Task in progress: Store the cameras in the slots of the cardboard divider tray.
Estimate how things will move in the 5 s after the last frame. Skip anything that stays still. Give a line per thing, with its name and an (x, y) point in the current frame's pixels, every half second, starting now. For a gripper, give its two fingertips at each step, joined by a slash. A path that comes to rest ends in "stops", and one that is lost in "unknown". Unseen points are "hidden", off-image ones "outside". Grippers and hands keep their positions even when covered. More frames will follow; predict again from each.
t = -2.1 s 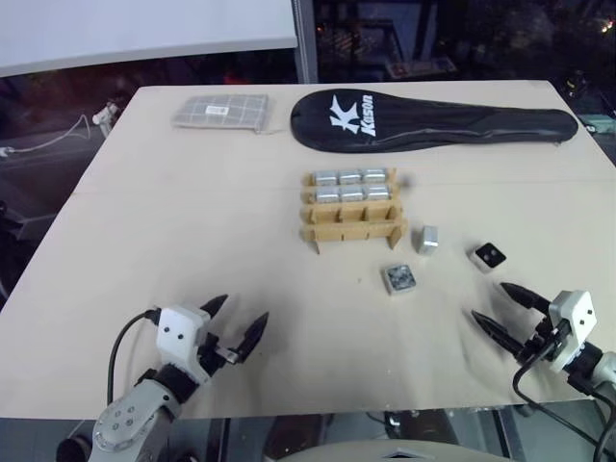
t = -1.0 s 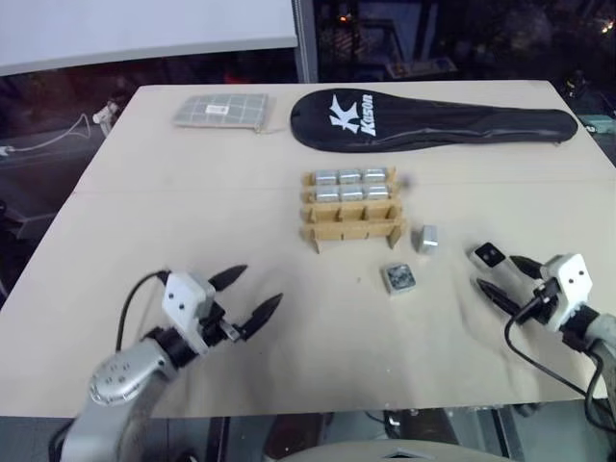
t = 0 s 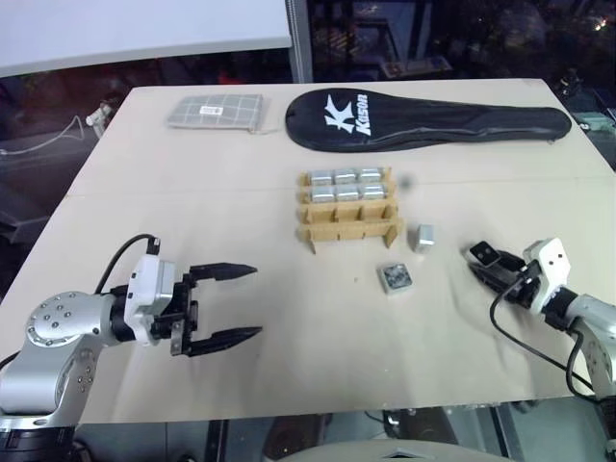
small silver camera with black face: (482, 255) (437, 247) (379, 238) (322, 228) (320, 229) (321, 234) (324, 243) (322, 248) (316, 234) (313, 207) (313, 202)
left gripper: (258, 269)/(263, 328) (273, 253)/(280, 303) (291, 233)/(302, 274) (310, 214)/(324, 244) (309, 216)/(323, 245) (311, 222)/(325, 246) (314, 231)/(327, 246) (314, 235)/(325, 248) (310, 221)/(319, 235) (307, 194)/(316, 209) (308, 190)/(316, 206)
right gripper: (491, 251)/(469, 264) (442, 239)/(428, 258) (381, 223)/(378, 250) (320, 208)/(327, 243) (316, 210)/(324, 244) (316, 215)/(326, 248) (317, 223)/(328, 255) (316, 227)/(329, 261) (349, 229)/(356, 274) (443, 249)/(434, 301) (508, 274)/(493, 324)

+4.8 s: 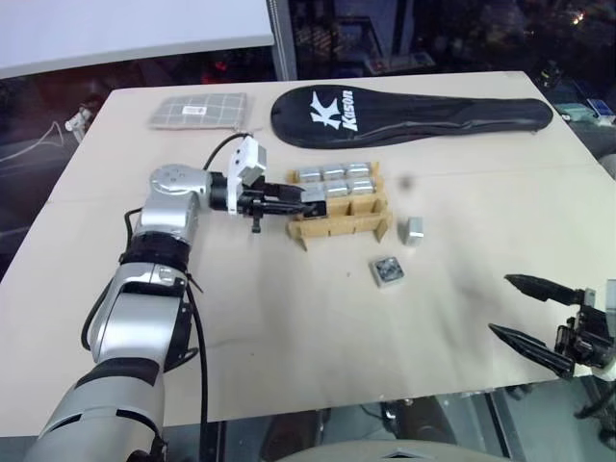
small silver camera with black face: (314, 203) (313, 200) (316, 205) (318, 209) (316, 211) (315, 212) (312, 212) (312, 212) (301, 213) stops
small silver camera: (414, 231) (416, 231) (417, 231) (417, 231) (416, 231) (415, 231) (414, 231) (413, 228) (346, 178) (326, 193) (321, 202)
left gripper: (308, 191)/(317, 207) (307, 189)/(316, 205) (310, 193)/(318, 209) (312, 196)/(318, 217) (290, 203)/(294, 241) (255, 219)/(257, 269) (234, 227)/(240, 281) (241, 226)/(247, 283) (241, 221)/(248, 275) (233, 223)/(243, 277) (224, 228)/(235, 281)
right gripper: (504, 276)/(488, 324) (513, 270)/(500, 324) (514, 265)/(503, 320) (514, 268)/(503, 325) (489, 256)/(470, 299) (447, 232)/(417, 251) (427, 223)/(391, 234) (422, 224)/(404, 232) (347, 166)/(342, 190) (328, 181)/(325, 202) (323, 190)/(321, 210)

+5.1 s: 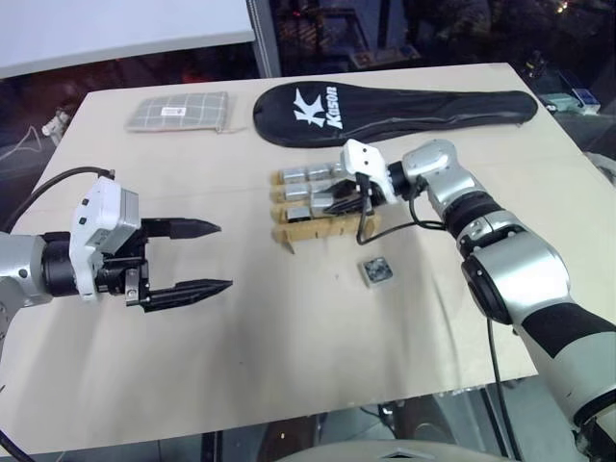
small silver camera with black face: (298, 215) (297, 215) (295, 216) (303, 214) (297, 214) (298, 214) (299, 214) hidden hidden hidden (311, 211)
small silver camera: (322, 203) (323, 207) (322, 211) (330, 210) (324, 211) (325, 210) (326, 210) hidden hidden (327, 210) (335, 209)
small silver camera with mottled face: (375, 271) (373, 271) (372, 271) (379, 272) (374, 270) (374, 266) (340, 206) (320, 205) (314, 213) (314, 222) (336, 205)
left gripper: (221, 229)/(233, 282) (215, 230)/(226, 284) (213, 229)/(223, 283) (224, 227)/(231, 281) (232, 223)/(237, 277) (238, 225)/(242, 279) (282, 198)/(297, 232) (303, 190)/(317, 217) (307, 196)/(316, 209) (306, 203)/(314, 216) (329, 187)/(336, 202)
right gripper: (324, 191)/(322, 211) (325, 193)/(325, 214) (325, 190)/(331, 231) (363, 217)/(366, 259) (366, 244)/(372, 288) (369, 250)/(373, 284) (336, 186)/(339, 223) (313, 185)/(321, 221) (307, 193)/(316, 229) (305, 193)/(316, 236) (385, 210)/(377, 264)

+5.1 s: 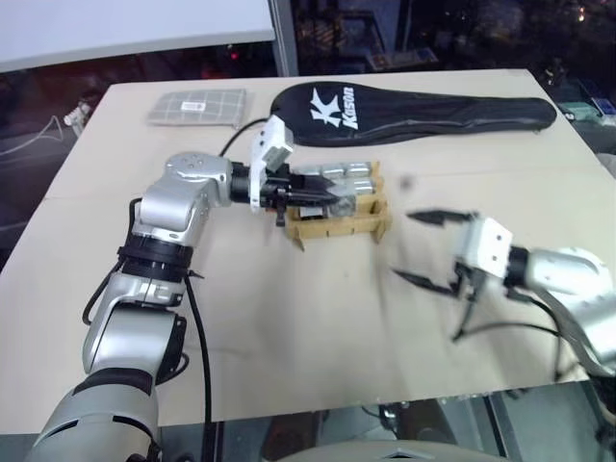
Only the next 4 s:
small silver camera with mottled face: (342, 200) (358, 186) (360, 196) (364, 197) (369, 198) (365, 203) (364, 204) stops
left gripper: (335, 183)/(342, 198) (352, 170)/(357, 187) (354, 183)/(360, 199) (360, 182)/(365, 199) (366, 185)/(370, 202) (361, 191)/(366, 207) (360, 189)/(365, 211) (341, 189)/(349, 227) (256, 235)/(282, 266)
right gripper: (405, 215)/(392, 270) (488, 285)/(477, 338) (514, 244)/(490, 293) (519, 257)/(492, 301) (522, 256)/(493, 300) (522, 256)/(493, 300) (523, 255)/(494, 298) (523, 259)/(495, 302) (517, 278)/(490, 320)

